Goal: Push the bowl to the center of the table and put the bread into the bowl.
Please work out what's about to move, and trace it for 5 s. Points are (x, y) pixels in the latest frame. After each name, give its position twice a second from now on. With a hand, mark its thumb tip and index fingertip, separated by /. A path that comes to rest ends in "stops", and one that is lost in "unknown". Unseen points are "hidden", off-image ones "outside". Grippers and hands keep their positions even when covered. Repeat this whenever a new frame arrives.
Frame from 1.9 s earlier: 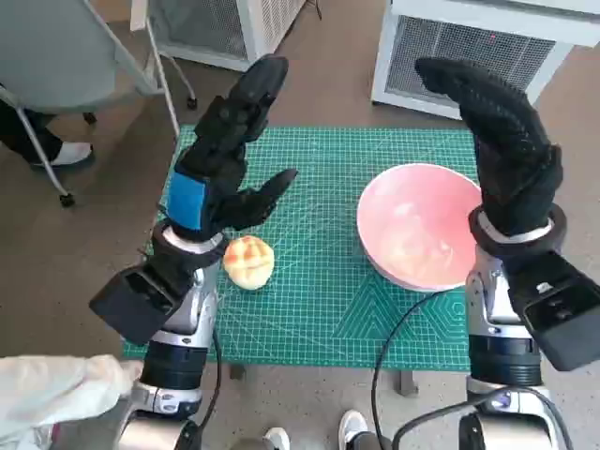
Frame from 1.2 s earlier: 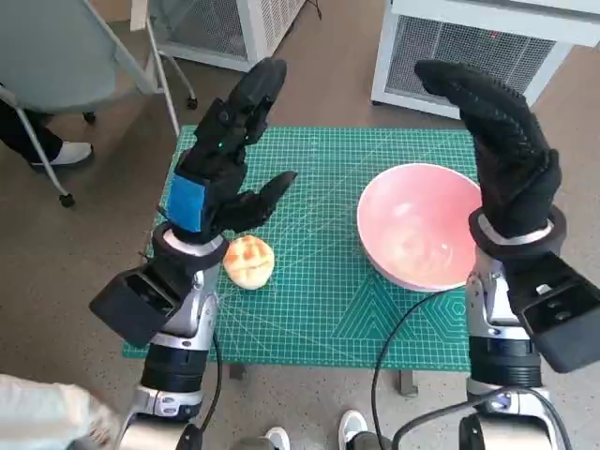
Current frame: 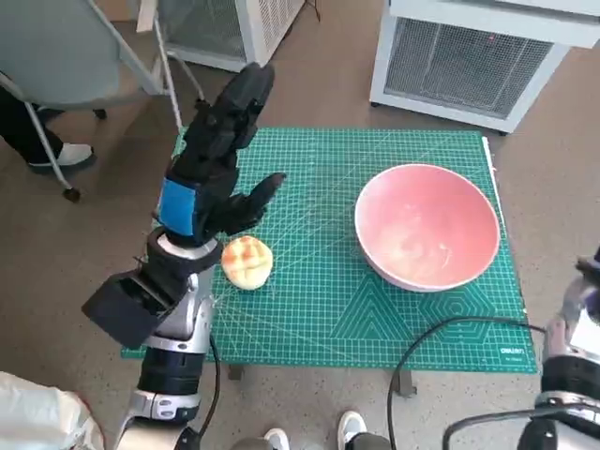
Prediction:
pink bowl: (428, 227) (428, 227) (428, 227) (417, 223) (377, 214) (356, 214) (347, 214) stops
left robot hand: (283, 175)/(269, 67) (276, 172)/(262, 67) (262, 174)/(247, 72) (250, 181)/(229, 78) (232, 190)/(210, 92) (223, 191)/(196, 96) (213, 192)/(184, 99) (202, 190)/(172, 102) (196, 205)/(169, 124) (194, 233)/(171, 159) (196, 251)/(177, 182)
right robot hand: outside (598, 183)/(589, 169) (574, 200)/(535, 190) (525, 182)/(489, 177) (481, 163)/(447, 163) (459, 144)/(425, 146) (464, 116)/(427, 115) (502, 88)/(430, 58) (512, 106)/(414, 49) (499, 153)/(392, 80) (492, 176)/(385, 93)

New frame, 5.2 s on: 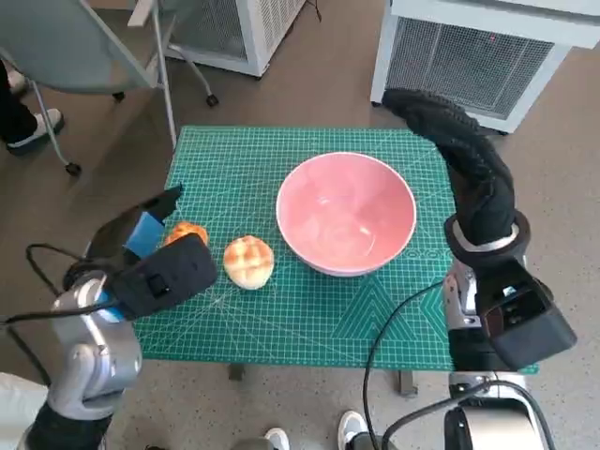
oblong golden bread: (176, 257) (176, 257) (176, 257) (176, 251) (187, 221) (240, 178) (294, 134) (343, 153) (352, 193) (351, 217) (347, 222)
left robot hand: (199, 255)/(180, 188) (198, 263)/(184, 204) (197, 263)/(189, 215) (196, 254)/(192, 212) (205, 222)/(203, 184) (255, 187)/(259, 150) (304, 151)/(314, 115) (351, 170)/(365, 140) (352, 204)/(378, 167) (322, 218)/(360, 153) (272, 215)/(306, 133)
right robot hand: (491, 179)/(386, 94) (487, 180)/(385, 96) (487, 183)/(386, 98) (482, 184)/(380, 102) (485, 187)/(385, 101) (491, 188)/(390, 103) (497, 190)/(396, 104) (509, 196)/(408, 107) (520, 201)/(417, 107) stops

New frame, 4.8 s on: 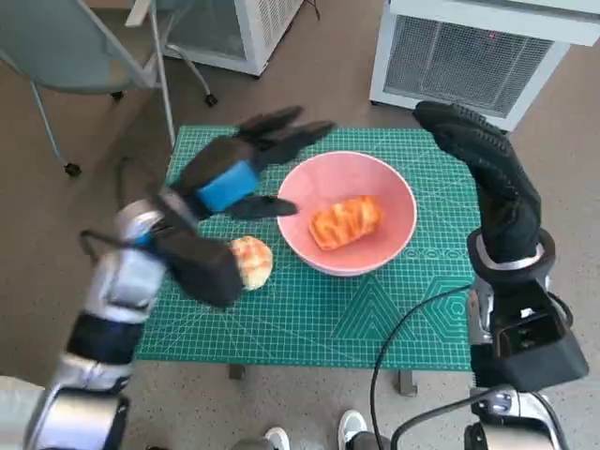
round bread bun: (248, 262) (248, 262) (248, 262) (248, 262) (247, 256) (238, 229) (230, 201) (232, 184) (279, 206) (325, 228) (348, 244)
left robot hand: (296, 208)/(333, 126) (236, 225)/(266, 144) (231, 244)/(260, 170) (239, 263)/(269, 198) (245, 273)/(275, 217) (240, 248)/(265, 198) (236, 223)/(255, 179) (241, 207)/(258, 167) (284, 226)/(312, 186) (326, 246)/(366, 204) (340, 221)/(377, 154)

